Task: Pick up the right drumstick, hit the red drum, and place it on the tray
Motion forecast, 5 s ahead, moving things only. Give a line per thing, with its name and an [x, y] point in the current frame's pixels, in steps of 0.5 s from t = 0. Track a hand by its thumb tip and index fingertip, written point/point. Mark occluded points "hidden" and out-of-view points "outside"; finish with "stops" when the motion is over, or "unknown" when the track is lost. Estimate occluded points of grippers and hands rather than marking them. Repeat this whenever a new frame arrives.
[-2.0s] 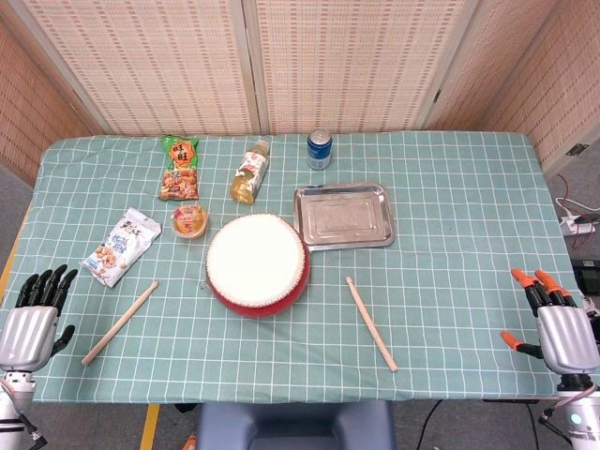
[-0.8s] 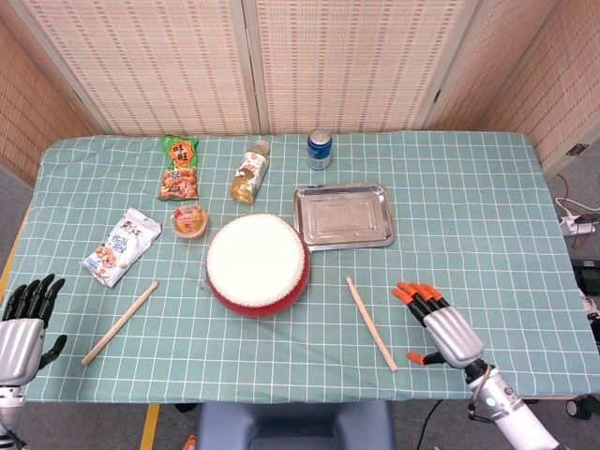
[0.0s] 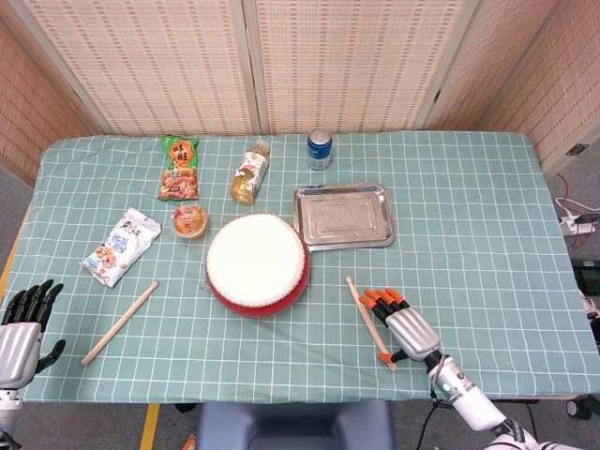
wooden drumstick: [371, 323] [378, 318] [386, 301] [388, 298] [388, 297] [386, 290] [386, 281] [381, 271] [380, 271] [390, 269] [396, 272]
right robot hand: [380, 355]/[360, 298] [403, 335]/[389, 278] [397, 320]/[386, 274] [384, 302]/[380, 279] [373, 299]/[370, 283] [367, 297]/[365, 286] [368, 283]/[367, 271] [378, 268]/[372, 253] [381, 268]/[367, 256] [382, 278]/[369, 268] [372, 290]/[369, 281]

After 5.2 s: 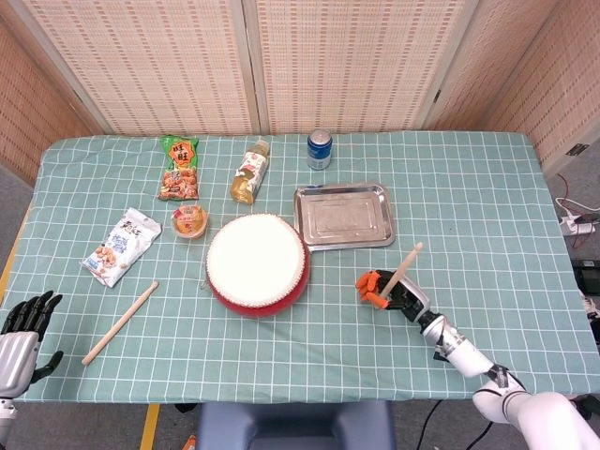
wooden drumstick: [398, 274] [383, 279] [377, 278] [373, 262] [345, 240] [317, 229] [317, 229] [315, 224] [315, 221] [316, 220] [319, 228]
right robot hand: [367, 295]/[369, 286] [358, 296]/[371, 295] [360, 296]/[377, 297] [363, 282]/[376, 279] [345, 254]/[355, 251] [321, 239]/[329, 236] [321, 238]/[329, 235] [317, 233]/[326, 232] [315, 231]/[325, 231] [317, 232]/[327, 232] [321, 239]/[330, 236]

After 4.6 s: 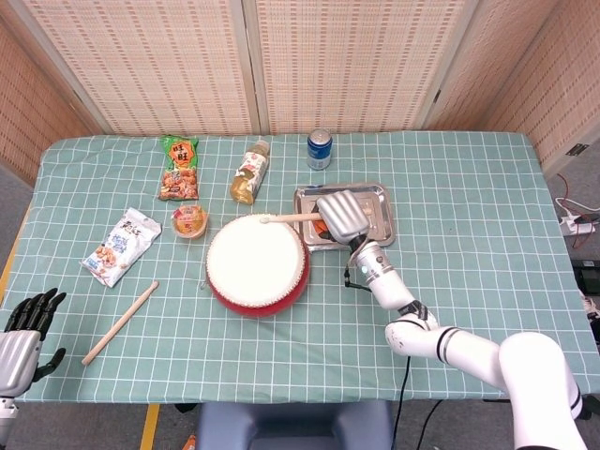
wooden drumstick: [316, 216] [320, 232] [318, 231] [316, 227] [317, 217] [318, 234] [317, 219] [331, 215] [347, 211] [361, 214] [355, 220]
right robot hand: [315, 228]/[325, 230] [322, 242]/[331, 238] [321, 241]/[330, 238] [319, 238]/[328, 236] [314, 228]/[325, 231] [322, 245]/[331, 241] [316, 230]/[327, 233] [331, 226]/[340, 228] [346, 222]/[354, 223] [361, 221]/[366, 218] [358, 222]/[356, 206]

